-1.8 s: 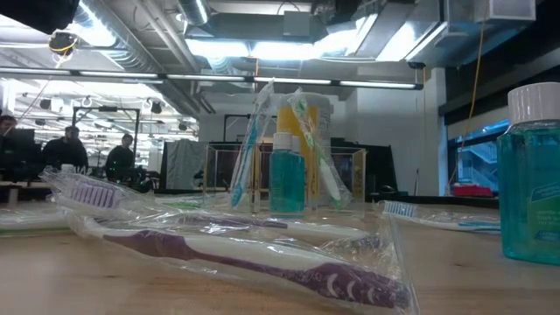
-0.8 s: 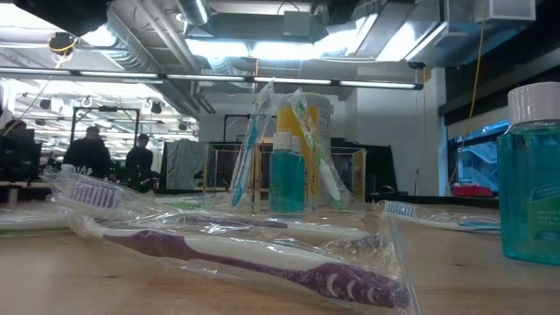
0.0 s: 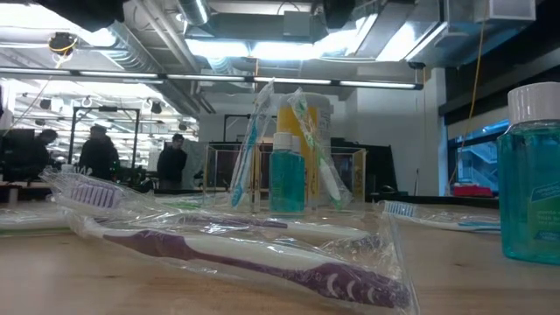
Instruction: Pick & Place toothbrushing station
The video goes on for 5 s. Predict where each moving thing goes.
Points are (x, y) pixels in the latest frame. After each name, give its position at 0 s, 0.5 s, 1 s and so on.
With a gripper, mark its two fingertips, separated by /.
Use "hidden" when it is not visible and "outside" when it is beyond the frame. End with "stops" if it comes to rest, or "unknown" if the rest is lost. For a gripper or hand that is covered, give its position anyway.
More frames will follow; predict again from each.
wrapped green toothbrush: hidden hidden hidden hidden hidden (360, 19) (347, 15) (318, 18) (290, 21) (278, 24) (277, 28)
robot's left gripper: outside outside outside outside outside outside outside (267, 15)/outside (280, 25)/outside (305, 27)/outside (315, 27)/outside
robot's right gripper: outside outside outside outside outside (364, 38)/(364, 38) (357, 32)/(357, 30) (324, 19)/(323, 17) (320, 17)/(319, 15) (317, 22)/(316, 20) (318, 22)/(317, 20)

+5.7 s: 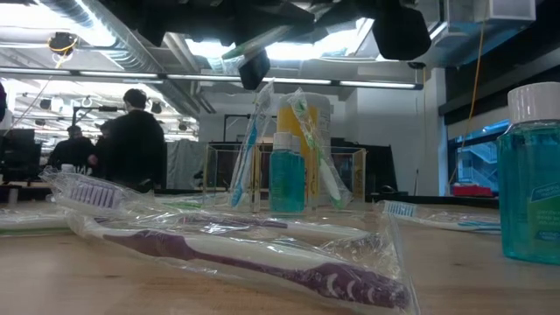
wrapped green toothbrush: (277, 33) (262, 33) (247, 32) (244, 42) (250, 59) (255, 75) (251, 91) (248, 107) (250, 121) (250, 134) (248, 144)
robot's left gripper: (314, 23)/(314, 20) (314, 18)/(314, 15) (290, 23)/(290, 22) (261, 3)/(261, 2) (249, 40)/(249, 39) (268, 70)/(269, 69) (264, 92)/(264, 91) (269, 107)/(270, 107) (268, 120)/(269, 118) (267, 123)/(270, 118) (264, 123)/(270, 115)
robot's right gripper: (319, 27)/(315, 14) (333, 9)/outside outside outside outside outside outside stops

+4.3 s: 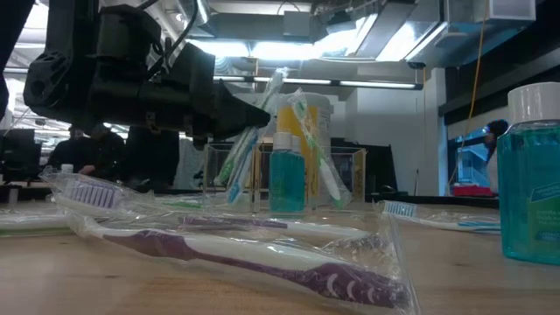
wrapped green toothbrush: (250, 127) (248, 144) stops
robot's left gripper: (267, 122)/(269, 119) (266, 124)/(271, 116) (264, 111)/(269, 102) (255, 88)/(261, 83) (236, 32)/(240, 25) (220, 32)/(218, 20) (219, 39)/(216, 29) (217, 51)/(213, 42) (217, 51)/(214, 42) stops
robot's right gripper: outside outside outside (363, 5)/(368, 8) outside/(380, 14) outside outside/(458, 2) outside/(511, 60) (544, 51)/(509, 96) (529, 108)/(510, 137) (530, 156)/(514, 166)

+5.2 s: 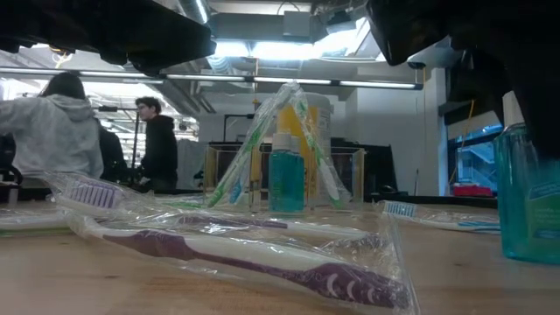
wrapped green toothbrush: (248, 144) (248, 144) (248, 144) (248, 144) (248, 144) (248, 144) (248, 144) (248, 144) (242, 145) (235, 145) (235, 145)
teal mouthwash bottle: (538, 179) (532, 154) (523, 123) (362, 33) (301, 61) (300, 93) (303, 99) (305, 105) (302, 118) (298, 131) (291, 172)
teal mouthwash bottle: (283, 173) (283, 173) (283, 173) (283, 173) (283, 173) (283, 173) (282, 173) (281, 173) (274, 172) (268, 171) (268, 171)
robot's left gripper: (217, 49)/(212, 38) (217, 49)/(212, 38) (218, 53)/(216, 42) (222, 68)/(226, 59) (221, 80)/(222, 72) (220, 82)/(222, 74) (221, 81)/(221, 74) (221, 81)/(221, 74) (220, 83)/(220, 76) stops
robot's right gripper: (545, 155)/(530, 164) (547, 156)/(533, 162) (538, 99)/(524, 110) (374, 19)/(373, 30) (311, 54)/(312, 60) (308, 82)/(309, 87) (312, 91)/(313, 95) (312, 96)/(314, 101) (314, 115)/(315, 118) (311, 115)/(312, 120) (307, 113)/(312, 121)

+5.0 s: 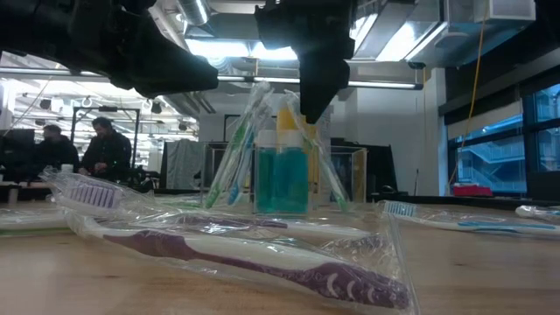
robot's right gripper: (307, 113)/(312, 121) (315, 87)/(318, 98) (397, 21)/(393, 39) (487, 64)/(468, 78) (491, 60)/(487, 66) (485, 107)/(481, 111) (464, 119)/(458, 125) (460, 143)/(455, 145) (443, 156)/(439, 159) (447, 213)/(439, 211) (426, 224)/(425, 222)

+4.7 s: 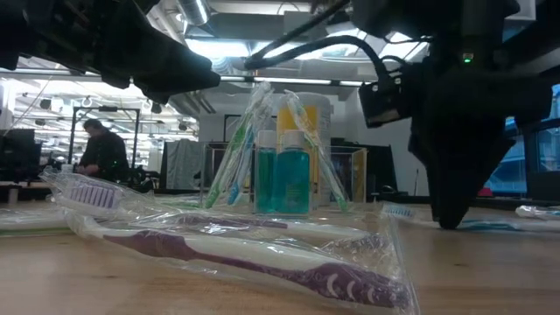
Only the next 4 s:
wrapped blue toothbrush: (469, 222) (461, 221) (479, 224) (507, 186) (497, 79) (462, 29) (415, 25) (372, 26) (344, 47)
robot's left gripper: (220, 82)/(213, 70) (220, 82)/(212, 70) (219, 81)/(210, 68) (219, 80)/(210, 68) (219, 80)/(210, 68) (220, 79)/(211, 67) (221, 74)/(213, 60) (227, 70)/(220, 55) (228, 71)/(221, 57)
robot's right gripper: (442, 225)/(437, 221) (433, 239)/(433, 236) (447, 244)/(447, 244) (495, 191)/(494, 191) (435, 63)/(435, 63) outside outside outside (346, 13)/(346, 13)

